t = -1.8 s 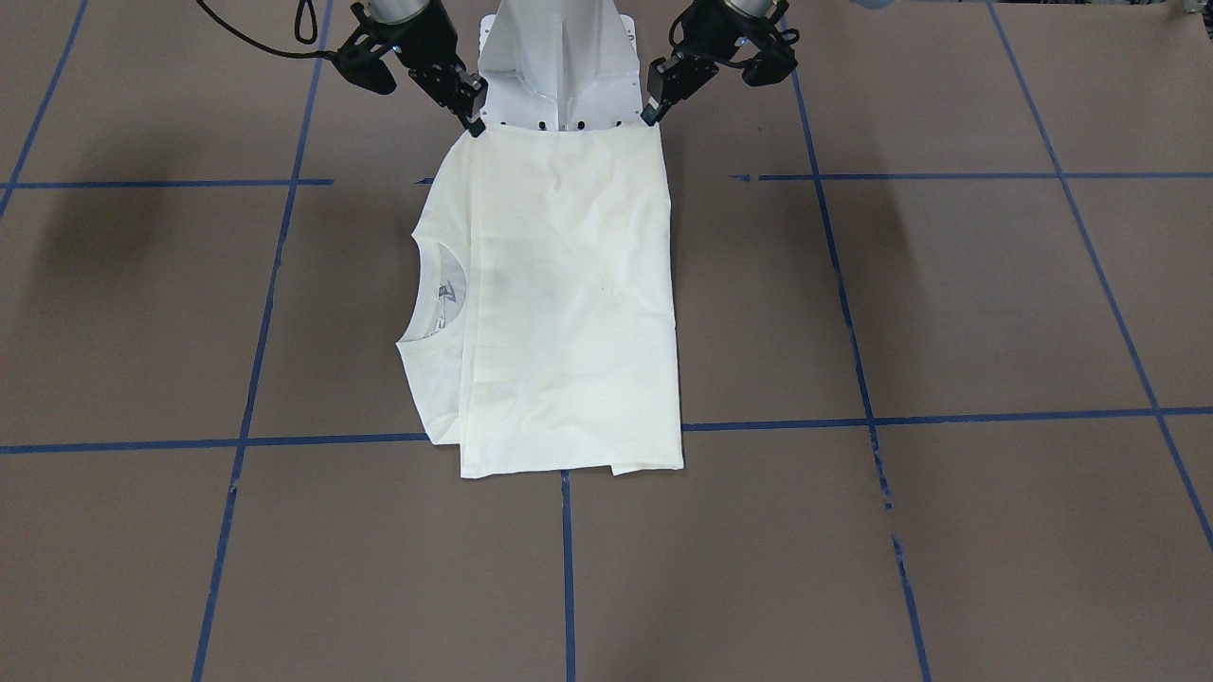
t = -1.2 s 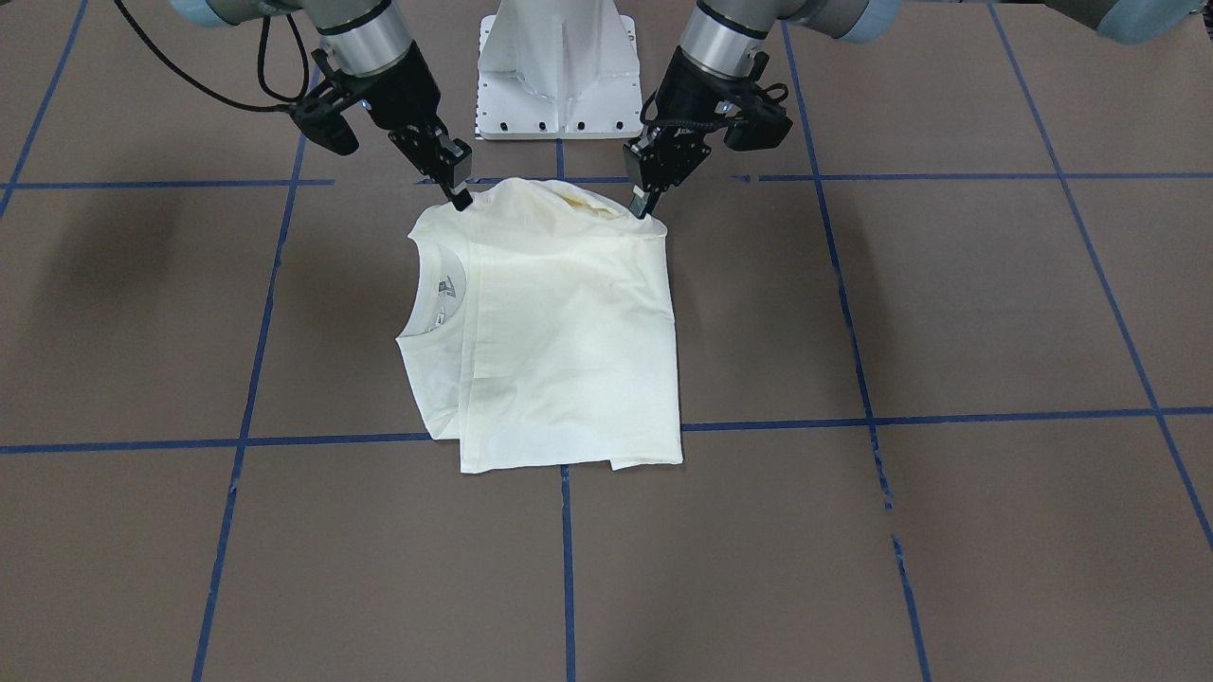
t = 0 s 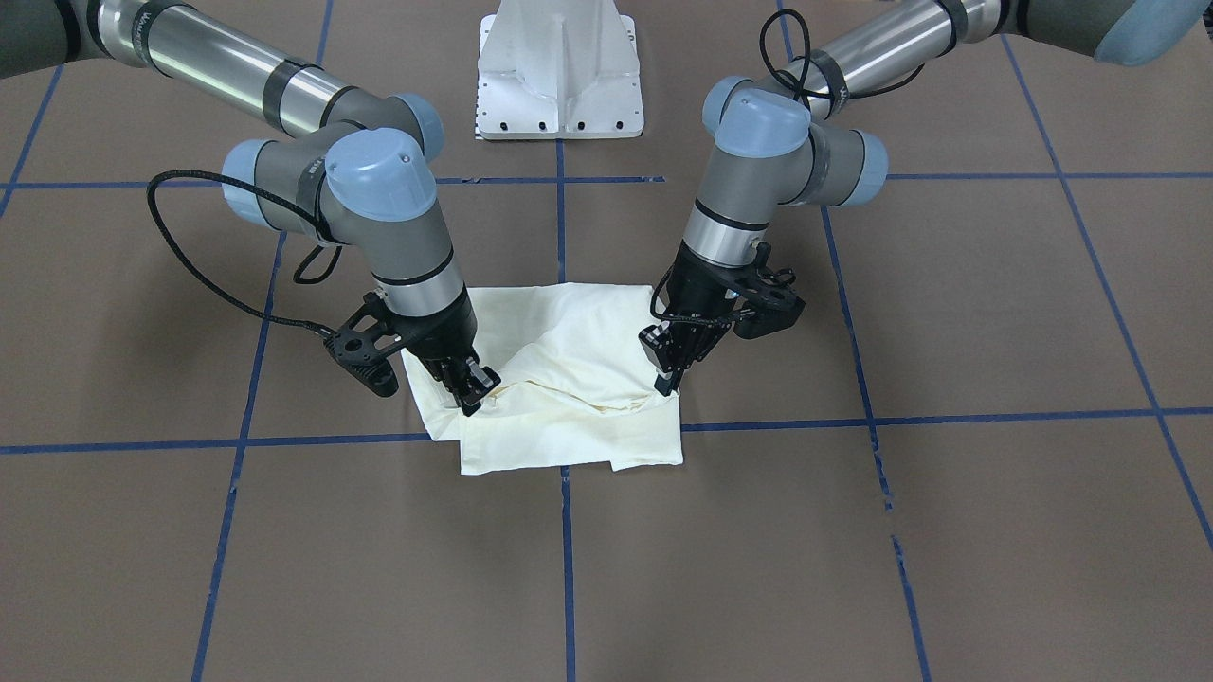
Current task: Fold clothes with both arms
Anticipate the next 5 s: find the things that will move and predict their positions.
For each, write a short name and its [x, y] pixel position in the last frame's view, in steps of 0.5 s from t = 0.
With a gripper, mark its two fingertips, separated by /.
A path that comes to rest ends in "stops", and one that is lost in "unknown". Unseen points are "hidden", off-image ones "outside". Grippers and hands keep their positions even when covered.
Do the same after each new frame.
robot's left gripper: [666, 392]/[664, 393] [679, 414]/[676, 415] [719, 391]/[712, 391] [684, 357]/[683, 357] [659, 347]/[659, 347] [647, 351]/[646, 351] [637, 302]/[636, 302] [639, 272]/[638, 272] [637, 263]/[636, 263] [627, 294]/[626, 294] [628, 311]/[628, 311]
robot's right gripper: [472, 411]/[470, 410] [466, 432]/[464, 431] [465, 435]/[464, 434] stops

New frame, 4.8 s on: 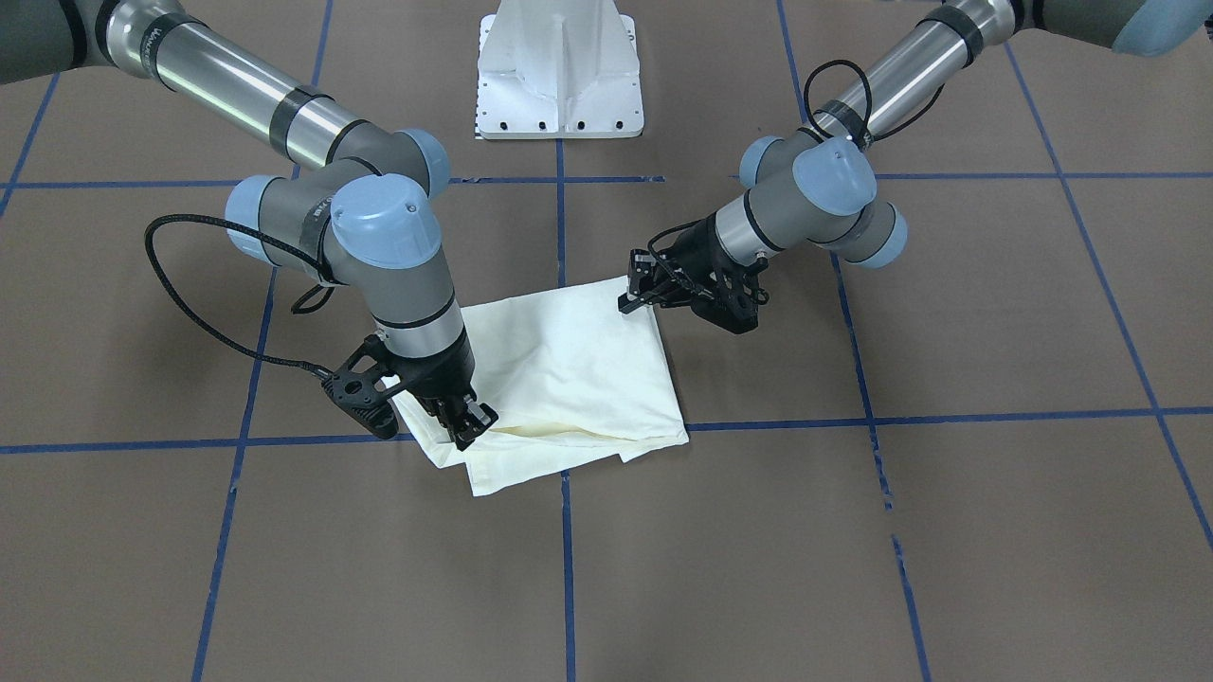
robot's left gripper: [621, 308]/[621, 308] [638, 311]/[638, 311] [658, 307]/[658, 307] [705, 291]/[705, 291] [745, 308]/[745, 308] [747, 308]/[746, 308] [750, 315]/[749, 315] [820, 350]/[820, 349] [1051, 374]/[1050, 374] outside outside
robot's right gripper: [466, 444]/[464, 443] [466, 445]/[465, 444] [468, 448]/[460, 443] [484, 434]/[440, 410] [516, 367]/[483, 355] [515, 402]/[515, 402] [513, 494]/[513, 494] [399, 544]/[399, 544] [99, 476]/[99, 476] outside outside

